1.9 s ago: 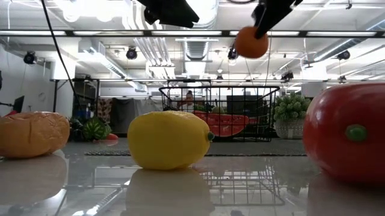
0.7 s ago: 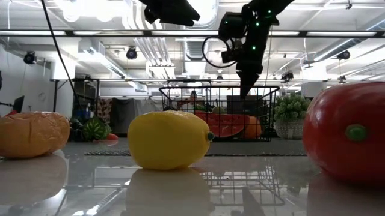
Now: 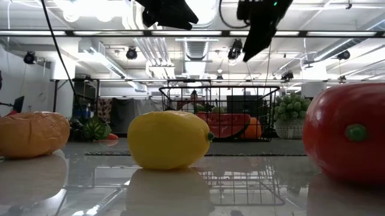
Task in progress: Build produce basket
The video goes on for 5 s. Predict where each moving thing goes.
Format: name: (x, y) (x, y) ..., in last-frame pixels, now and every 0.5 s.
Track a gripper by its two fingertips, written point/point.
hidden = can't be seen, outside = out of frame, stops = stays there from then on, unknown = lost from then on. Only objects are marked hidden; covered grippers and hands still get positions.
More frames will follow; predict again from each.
brown bread roll: (31, 134) (31, 134) (31, 134) (31, 134) (31, 134) (31, 134) (31, 134) (33, 135) (87, 94) (144, 43) (187, 13)
robot's left gripper: (191, 27)/(196, 21) (191, 27)/(196, 21) (176, 38)/(182, 27) (108, 67)/(121, 54) (55, 48)/(69, 46) (14, 73)/(47, 74) (6, 114)/(45, 121) (11, 130)/(45, 136) (81, 92)/(96, 89) (166, 11)/outside (184, 10)/(189, 4)
robot's right gripper: (244, 51)/(245, 58) (254, 17)/(247, 35) (258, 15)/(246, 35) (265, 29)/(252, 45) (269, 38)/(254, 50) (270, 41)/(254, 52) (270, 41)/(254, 52) (270, 41)/(254, 52) (265, 35)/(250, 46) (231, 15)/(223, 32) outside

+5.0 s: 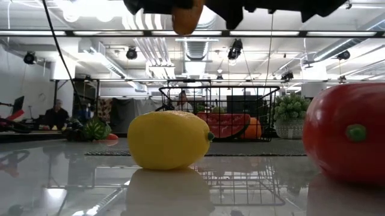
brown bread roll: (187, 13) (192, 12) (194, 11) (200, 16) (209, 39) (209, 62) hidden hidden hidden hidden hidden
watermelon slice: (223, 125) (223, 125) (223, 125) (223, 125) (223, 125) (224, 125) (226, 124) (231, 125) (234, 126) stops
robot's left gripper: (184, 10)/(189, 4) (190, 6)/(195, 1) (188, 10)/(196, 4) (183, 12)/(192, 9) (168, 9)/(175, 6) (161, 9)/(168, 4) (159, 13)/(167, 8) (159, 12)/(167, 8) (152, 15)/(163, 14) (152, 24)/(163, 24) (157, 22)/(166, 17)
robot's right gripper: outside outside/(182, 2) outside/(183, 2) outside/(188, 6) (204, 26)/(210, 33) (189, 68)/(198, 73) (172, 91)/(183, 94) (171, 90)/(186, 93) (188, 56)/(199, 60) (236, 27)/(234, 38) (260, 14)/(253, 30)

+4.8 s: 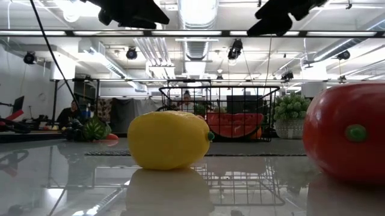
carrot: (104, 138) (104, 138) (104, 138) (104, 138) (104, 138) (107, 131) (123, 89) (164, 22) (195, 10) (211, 12) (212, 17)
robot's left gripper: (155, 26)/(166, 21) (145, 53)/(149, 54) (115, 97)/(109, 100) (108, 125)/(99, 127) (110, 133)/(100, 136) (105, 137)/(104, 137) (133, 86)/(133, 86) outside outside outside outside
robot's right gripper: (255, 18)/(248, 32) (263, 23)/(256, 38) (265, 32)/(258, 47) (264, 32)/(257, 47) (264, 32)/(258, 47) (263, 30)/(257, 46) (252, 24)/(246, 39) (212, 7)/(213, 22) outside/(204, 10) (201, 2)/(203, 11) (202, 8)/(203, 9)

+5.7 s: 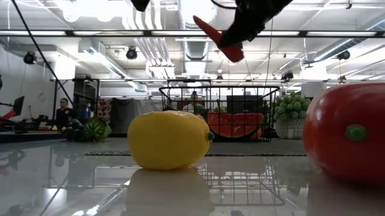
carrot: (221, 40) (229, 76) (225, 98) (228, 115) (232, 132) stops
robot's left gripper: outside outside outside outside (167, 13)/outside (165, 31)/(162, 8) (165, 56)/(150, 31) (178, 66)/(156, 38) (177, 105)/(157, 93) (170, 126)/(150, 117) (165, 128)/(152, 124)
robot's right gripper: (219, 47)/(219, 48) (232, 81)/(232, 81) (230, 101)/(229, 101) (230, 105)/(227, 106) (227, 81)/(225, 83) (235, 37)/(232, 42) (253, 7)/(245, 17) outside outside outside outside

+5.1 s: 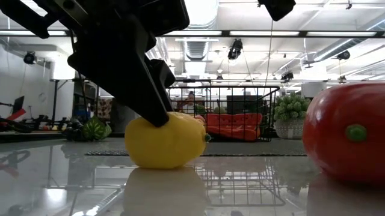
yellow lemon: (166, 140) hidden hidden hidden (194, 0) (206, 22) (222, 65) (223, 90) (221, 105) (219, 120) (218, 126)
robot's left gripper: (163, 129)/(153, 124) (191, 15)/(188, 8) outside outside outside outside outside outside outside outside outside
robot's right gripper: outside outside outside outside outside (207, 13)/(207, 16) (221, 67)/(224, 69) (220, 87)/(226, 89) (216, 81)/(226, 85) (227, 44)/(232, 55) outside/(294, 28)

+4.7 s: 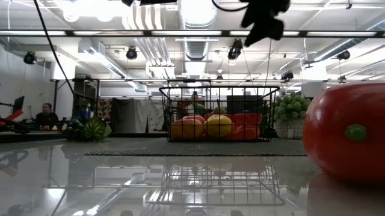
dark round mangosteen: hidden hidden hidden hidden hidden hidden (287, 38) (243, 2) (240, 5) (240, 6) (239, 14)
robot's left gripper: outside outside outside outside outside outside outside outside outside outside (236, 1)/outside
robot's right gripper: (242, 30)/(245, 44) outside/(329, 36) outside outside outside outside (288, 30)/(279, 33) outside outside/(242, 0) (241, 0)/(242, 1) outside

